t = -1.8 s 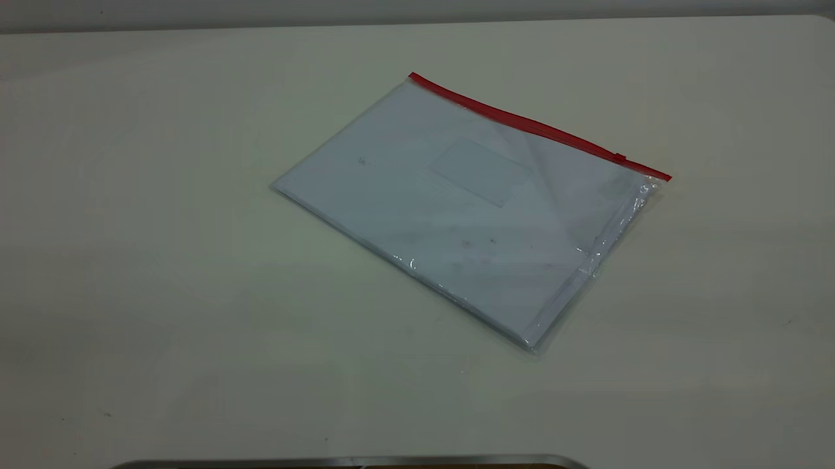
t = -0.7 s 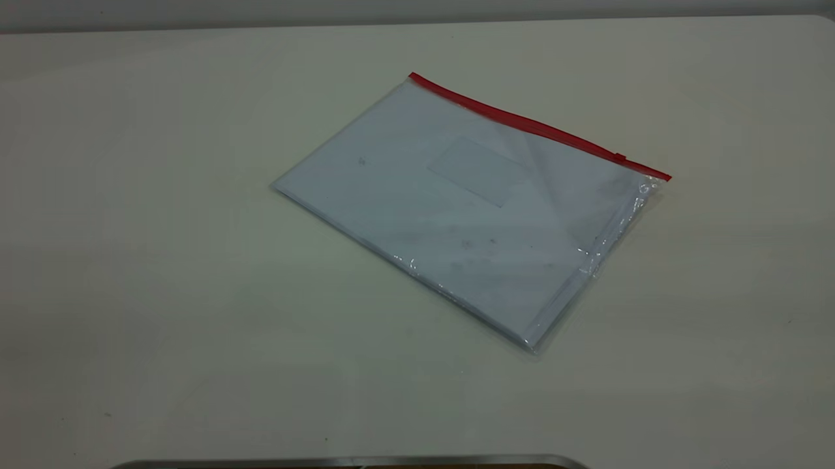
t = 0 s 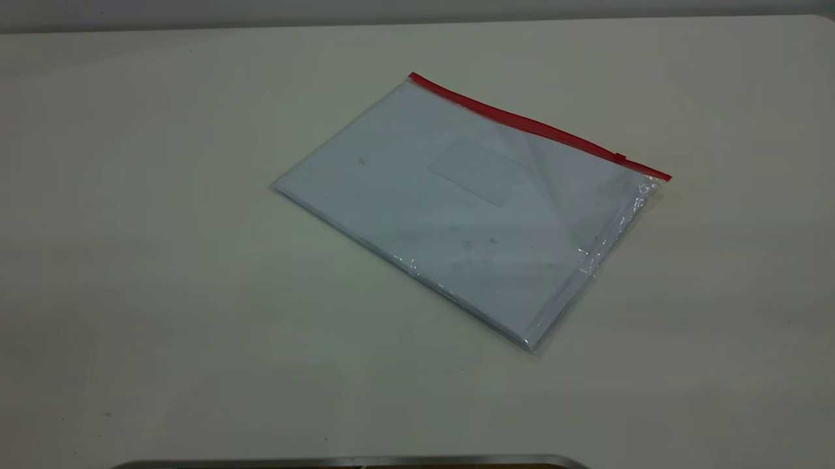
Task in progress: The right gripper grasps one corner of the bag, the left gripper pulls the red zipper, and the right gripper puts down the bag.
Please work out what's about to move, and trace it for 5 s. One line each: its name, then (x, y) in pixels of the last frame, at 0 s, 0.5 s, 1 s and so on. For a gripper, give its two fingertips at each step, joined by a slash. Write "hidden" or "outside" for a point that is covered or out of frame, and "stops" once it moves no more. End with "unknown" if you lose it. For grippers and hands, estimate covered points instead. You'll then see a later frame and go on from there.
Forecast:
clear plastic document bag with red zipper: (472, 202) (472, 202) (472, 202) (472, 202) (472, 202) (472, 202) (472, 202) (472, 202) (465, 198) (459, 197) (453, 196)
robot's left gripper: outside outside outside outside (121, 4)/(162, 12) (181, 27)/(219, 29) (191, 29)/(228, 27) stops
robot's right gripper: outside outside outside outside (778, 139)/outside (665, 142)/(705, 156) (625, 200)/(660, 214) (620, 188)/(654, 197) (591, 170)/(620, 179) (597, 171)/(610, 175) (590, 173)/(598, 174)

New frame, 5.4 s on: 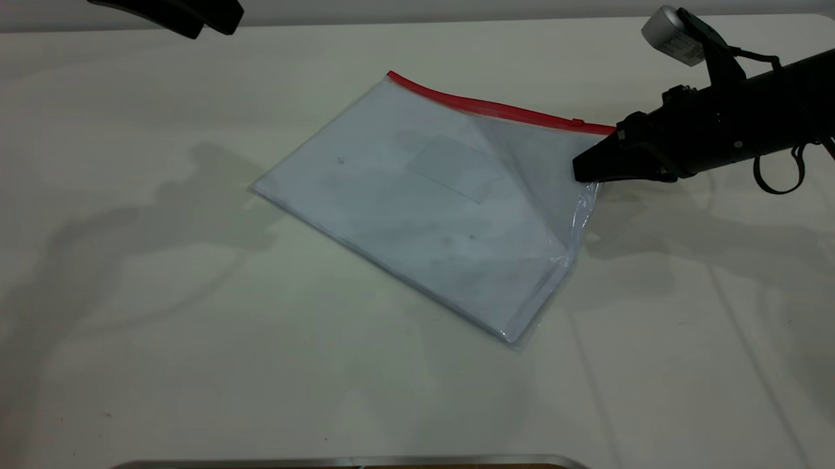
clear plastic document bag with red zipper: (449, 195) (447, 181) (421, 180) (396, 185) (389, 186) (389, 187) (392, 188) (393, 189) (393, 190) (397, 190) (419, 186)
robot's left gripper: (198, 24)/(234, 19) (209, 6)/(234, 19) outside outside/(403, 38) (445, 32)/(442, 71) (482, 56)/(475, 90) (485, 58)/(480, 79) (491, 50)/(488, 66) (490, 54)/(487, 68) (488, 60)/(488, 64) (483, 58)/(483, 62)
robot's right gripper: (580, 170)/(587, 171) (578, 148)/(579, 148) (534, 109)/(535, 108) (509, 116)/(510, 115) (509, 116)/(509, 115) (509, 116)/(510, 115) (513, 117)/(513, 116) (513, 118)/(514, 117) (513, 118)/(514, 117) (513, 118)/(514, 117) (524, 107)/(525, 106)

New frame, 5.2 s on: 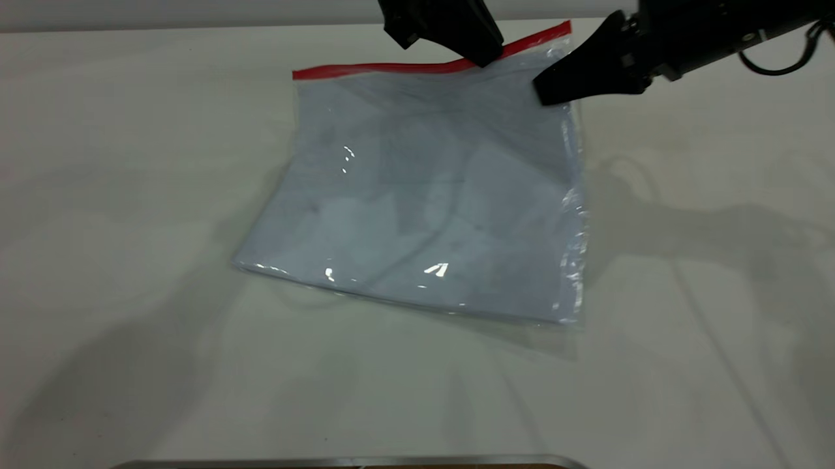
clear plastic document bag with red zipper: (428, 185) (457, 182) (457, 184) (456, 186) (465, 190) (476, 195) (517, 217) (523, 220) stops
robot's left gripper: (487, 51)/(487, 55) (470, 53)/(470, 58) (420, 61)/(420, 65) (351, 76)/(351, 80) (294, 89)/(295, 93) (283, 89)/(284, 93) (288, 72)/(293, 92) outside outside outside outside
robot's right gripper: (546, 89)/(547, 88) (577, 72)/(578, 72) (583, 75)/(584, 74) (595, 77)/(596, 77) (614, 84)/(616, 84) (625, 86)/(627, 85) (638, 79)/(667, 72) outside outside outside outside

